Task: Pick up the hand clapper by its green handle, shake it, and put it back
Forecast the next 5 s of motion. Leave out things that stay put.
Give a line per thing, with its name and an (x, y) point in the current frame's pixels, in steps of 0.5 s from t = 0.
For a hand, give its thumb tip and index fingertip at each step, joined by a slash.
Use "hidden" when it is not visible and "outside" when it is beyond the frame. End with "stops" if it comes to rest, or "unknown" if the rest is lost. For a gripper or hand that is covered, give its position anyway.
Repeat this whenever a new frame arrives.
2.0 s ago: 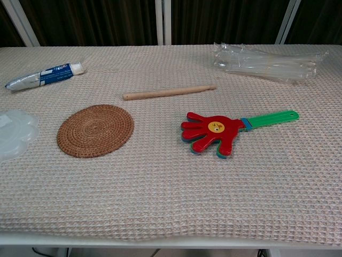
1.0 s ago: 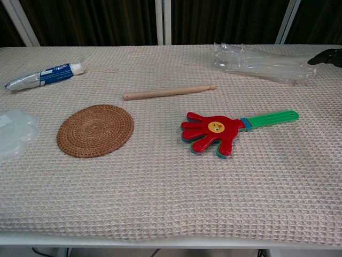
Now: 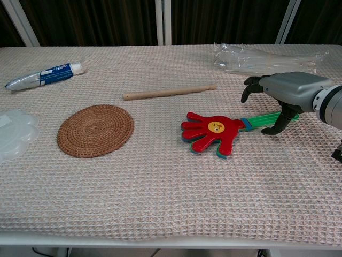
red hand clapper with green handle: (233, 130) (233, 130) (234, 130) (231, 126) (221, 119) (219, 116) (220, 114) (221, 104) (223, 105) (225, 93) (235, 51)
right robot hand: (262, 131)/(243, 102) (260, 130)/(247, 112) (258, 128)/(253, 117) (256, 123)/(251, 112) (248, 118)/(245, 107) (247, 117)/(243, 107) (251, 111)/(245, 104) (251, 103)/(246, 106) (254, 102)/(248, 105) (259, 89)/(255, 95) (274, 56)/(266, 63)

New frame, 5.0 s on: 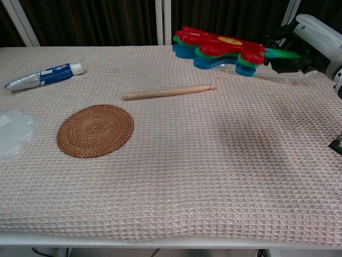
red hand clapper with green handle: (235, 51) (322, 2) (253, 39) (248, 23) (316, 3) (255, 54) (316, 9) (321, 12) (257, 56) (230, 71) (213, 108)
right robot hand: (274, 56)/(266, 63) (312, 6)/(297, 10) (298, 26)/(293, 33) (290, 26)/(283, 37) (306, 11)/(293, 13) (294, 37)/(286, 39) (316, 9)/(304, 11) (322, 15)/(309, 16) (294, 43)/(286, 44) (265, 60)/(258, 64) (244, 89)/(237, 88)

